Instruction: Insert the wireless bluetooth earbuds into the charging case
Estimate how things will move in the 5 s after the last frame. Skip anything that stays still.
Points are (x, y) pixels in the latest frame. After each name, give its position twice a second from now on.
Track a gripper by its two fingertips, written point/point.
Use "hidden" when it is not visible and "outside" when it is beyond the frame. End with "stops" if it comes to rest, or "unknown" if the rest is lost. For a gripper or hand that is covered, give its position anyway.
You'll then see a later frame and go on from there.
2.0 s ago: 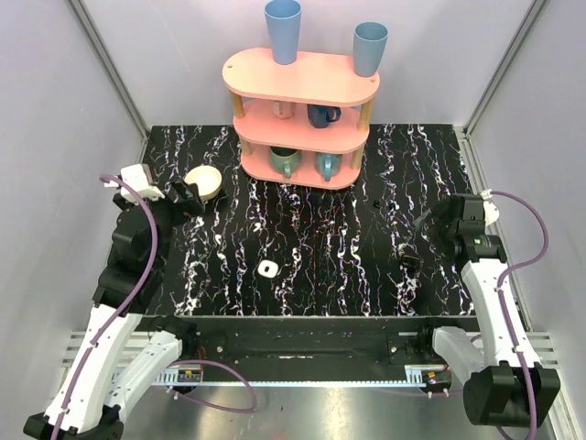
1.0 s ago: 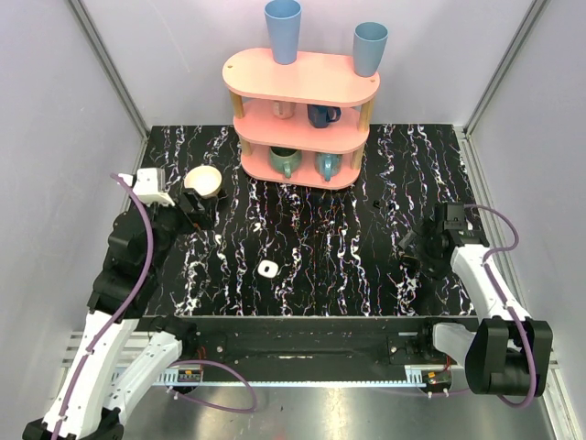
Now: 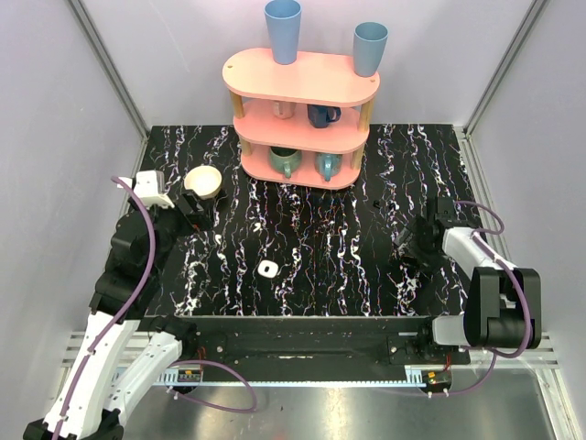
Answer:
black charging case: (409, 260) (399, 254) (386, 249) (386, 246) (385, 246) stops
right gripper: (396, 245)/(417, 266) (386, 240)/(408, 261) (371, 239)/(395, 256) (373, 240)/(396, 250) (371, 242)/(397, 246) (368, 242)/(398, 245) (366, 245)/(396, 247) (360, 240)/(392, 251) (362, 238)/(391, 252) stops

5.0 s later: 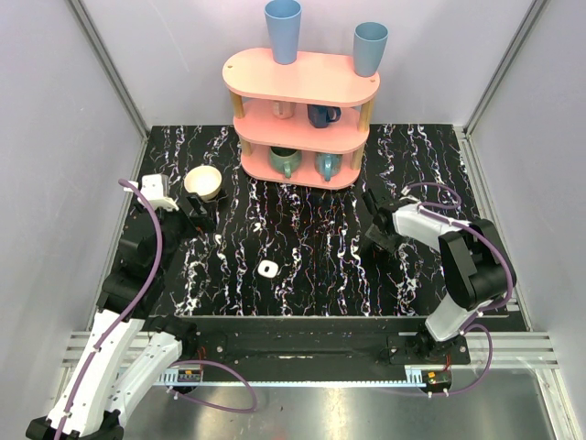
black charging case: (381, 245) (363, 236) (343, 221) (330, 230) (317, 227) (315, 225) (315, 225) (315, 226) (314, 227) (306, 222) (291, 213)
left gripper: (194, 194)/(213, 210) (200, 193)/(222, 204) (217, 188)/(244, 206) (253, 200)/(279, 220) (275, 210)/(299, 226) (291, 209)/(311, 223) (303, 216)/(315, 228) (309, 220)/(317, 231) (312, 223)/(317, 231) (306, 220)/(308, 227) (291, 212)/(293, 220)
right gripper: (366, 236)/(390, 253) (357, 240)/(367, 242) (335, 223)/(348, 231) (324, 233)/(332, 227) (312, 231)/(318, 223) (310, 229)/(317, 220) (310, 228)/(317, 219) (309, 229)/(317, 220) (309, 230)/(317, 219) (312, 227)/(322, 227) (316, 222)/(331, 241)

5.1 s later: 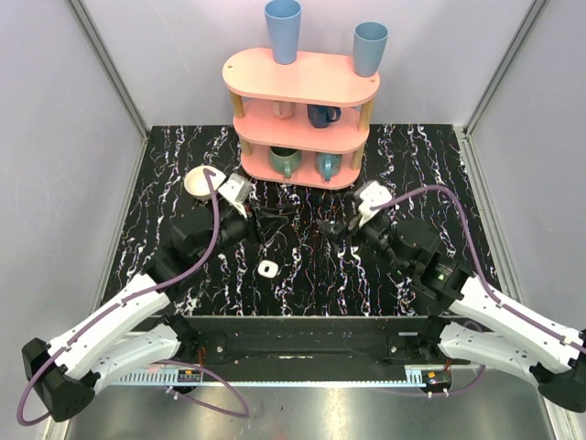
black charging case: (287, 211) (277, 209) (275, 205) (275, 206) (275, 207) (276, 207) (277, 205) (280, 208) (284, 218) (289, 222) (290, 225)
left gripper: (287, 210)/(288, 218) (277, 210)/(279, 219) (277, 204)/(279, 214) (278, 205)/(281, 214) (278, 205)/(282, 214) (279, 205)/(282, 214) (279, 204)/(283, 213) (279, 207)/(282, 219) (282, 217)/(284, 229) (288, 222)/(290, 233) (290, 225)/(292, 236)
right gripper: (317, 221)/(333, 245) (289, 195)/(309, 220) (278, 196)/(294, 211) (273, 197)/(285, 211) (275, 197)/(285, 210) (276, 196)/(285, 209) (277, 195)/(286, 208) (288, 199)/(297, 210) (297, 219)/(296, 228) (297, 225)/(295, 233) (294, 222)/(295, 229)

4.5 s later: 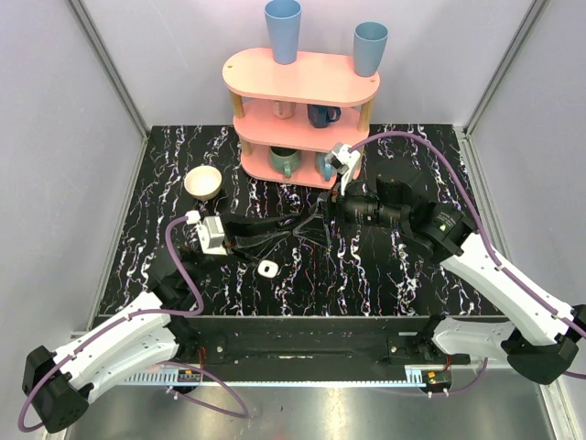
right gripper: (297, 225)/(295, 234) (293, 222)/(295, 229) (290, 218)/(295, 225) (286, 214)/(291, 220) (288, 213)/(291, 218) (289, 213)/(290, 219) (287, 216)/(289, 221) stops

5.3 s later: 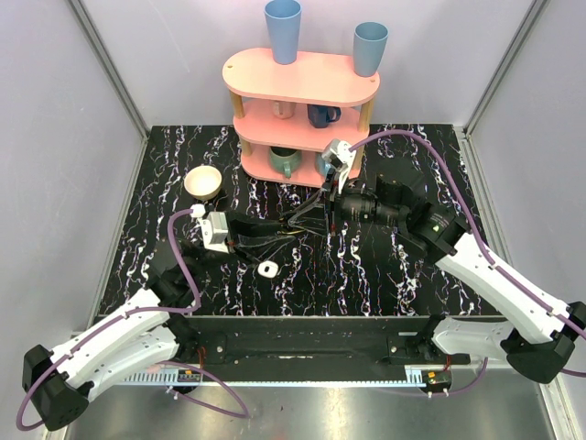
left gripper: (292, 225)/(295, 236) (292, 225)/(295, 236) (291, 222)/(294, 233) (290, 218)/(293, 231) (287, 211)/(297, 236) (287, 220)/(300, 244) (288, 221)/(300, 240) (290, 224)/(299, 238) (292, 225)/(299, 237) (289, 224)/(294, 235) (284, 222)/(289, 233)
right gripper: (287, 219)/(289, 225) (288, 218)/(290, 224) (291, 215)/(294, 222) (294, 211)/(296, 218) (292, 215)/(295, 221) (289, 216)/(292, 224) (289, 218)/(292, 225) (289, 217)/(292, 224) (288, 217)/(291, 224) (290, 212)/(294, 218) (300, 203)/(306, 210)

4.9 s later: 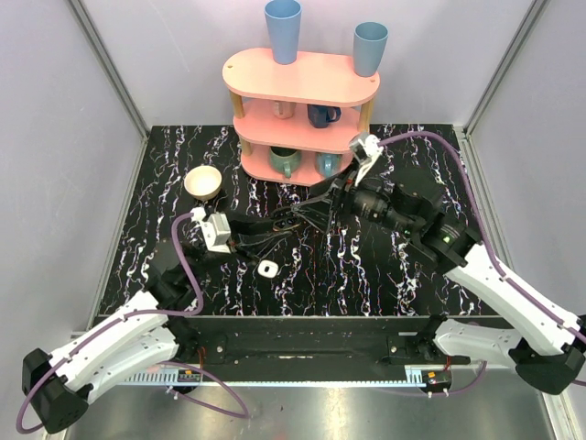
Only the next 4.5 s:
black charging case: (286, 220) (273, 220) (269, 223) stops
left gripper: (286, 222)/(290, 233) (271, 225)/(277, 234) (267, 228)/(275, 236) stops
right gripper: (291, 207)/(297, 214) (362, 175)/(369, 188) (381, 193)/(390, 197) (384, 196)/(392, 201) (384, 200)/(393, 203) (385, 201)/(394, 204) stops

